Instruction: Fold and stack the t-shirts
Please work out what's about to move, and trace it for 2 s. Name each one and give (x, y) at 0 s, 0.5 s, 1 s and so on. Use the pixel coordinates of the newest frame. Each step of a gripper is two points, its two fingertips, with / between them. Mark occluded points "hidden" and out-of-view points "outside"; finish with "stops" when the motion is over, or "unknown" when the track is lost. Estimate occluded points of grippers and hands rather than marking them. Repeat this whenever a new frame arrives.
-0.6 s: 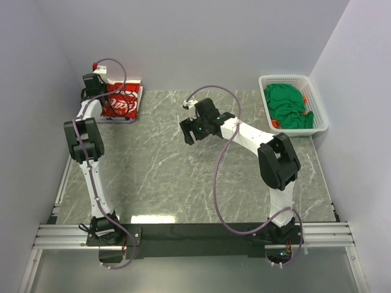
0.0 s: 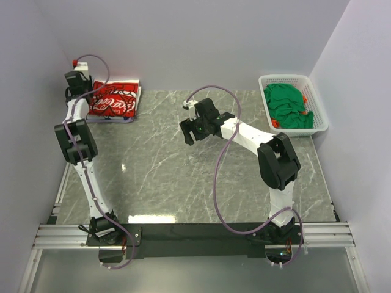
robot's left gripper: (78, 89)/(87, 89) (82, 87)/(87, 87) (91, 93)/(93, 93) (79, 99)/(86, 98) (49, 71)/(73, 70)
robot's right gripper: (185, 142)/(198, 134) (185, 142)/(198, 134) (185, 144)/(198, 136) (186, 144)/(199, 135) (210, 127)/(226, 119)

